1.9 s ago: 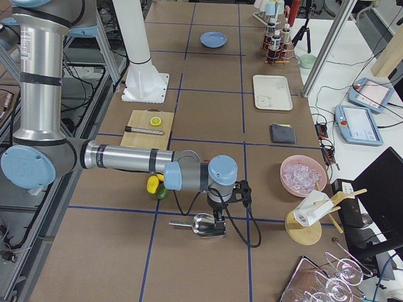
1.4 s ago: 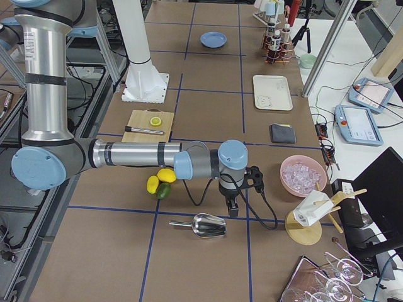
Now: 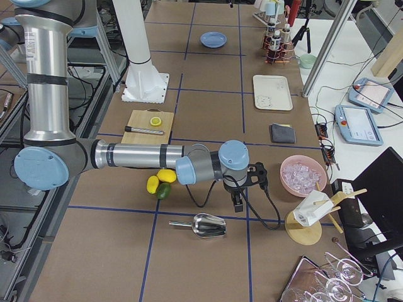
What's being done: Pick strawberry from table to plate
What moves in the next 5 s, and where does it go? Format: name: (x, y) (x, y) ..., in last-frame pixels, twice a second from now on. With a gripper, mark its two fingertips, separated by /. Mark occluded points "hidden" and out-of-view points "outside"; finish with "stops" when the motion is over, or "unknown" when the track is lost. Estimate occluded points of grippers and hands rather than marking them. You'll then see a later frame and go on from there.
blue plate: (213, 40) (213, 40) (213, 40) (214, 41) (215, 42) (215, 44) (214, 62) (212, 80) (211, 89) stops
robot's left gripper: (239, 4)/(231, 9) (225, 19)/(221, 23) (219, 30)/(217, 32) (216, 34)/(214, 36) (215, 35)/(215, 35) (217, 41)/(217, 41) (223, 62)/(223, 63) (214, 78)/(214, 78) (211, 81)/(211, 81) stops
robot's right gripper: (233, 185)/(237, 207) (230, 187)/(234, 209) (230, 188)/(234, 209) (230, 188)/(234, 210) (230, 188)/(234, 210) (228, 189)/(232, 211) stops

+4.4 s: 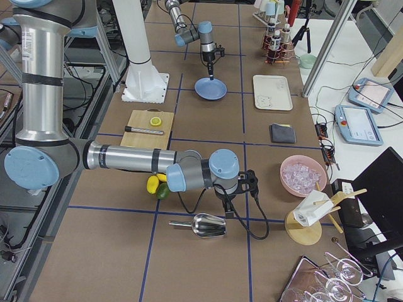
robot's left gripper: (211, 81)/(211, 81) (211, 80)/(211, 81) (215, 75)/(214, 79) (236, 44)/(232, 51) (249, 2)/(244, 9) outside outside stops
robot's right gripper: (225, 191)/(229, 213) (225, 191)/(229, 213) (227, 189)/(231, 210) (231, 176)/(238, 197) (235, 157)/(242, 176) (230, 137)/(235, 154) (222, 139)/(225, 155) (213, 147)/(215, 162) (209, 151)/(210, 165) (206, 154)/(208, 168) (208, 156)/(210, 166)

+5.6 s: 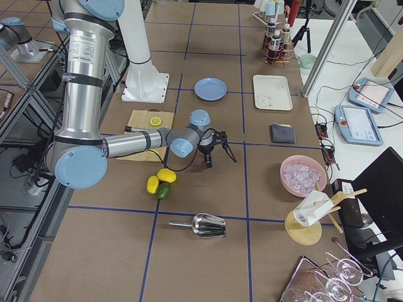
red strawberry: (207, 163) hidden hidden hidden hidden hidden hidden hidden (211, 89) stops
robot's right gripper: (209, 158)/(210, 167) (208, 158)/(209, 167) (208, 159)/(209, 166) (219, 132)/(220, 136) (222, 93)/(222, 97) (218, 87)/(217, 90) (214, 89)/(213, 92) (213, 90)/(212, 93) (213, 88)/(212, 91) (215, 82)/(214, 91) (237, 91)/(239, 101)

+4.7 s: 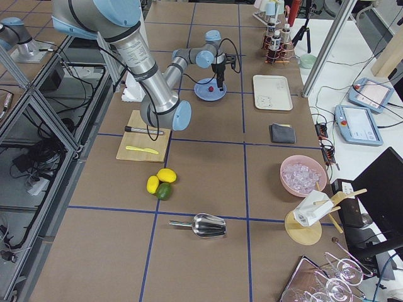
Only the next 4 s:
robot's right gripper: (223, 82)/(222, 91) (248, 108)/(252, 119) (247, 168)/(255, 185) (232, 209)/(237, 232) (232, 201)/(236, 224) stops

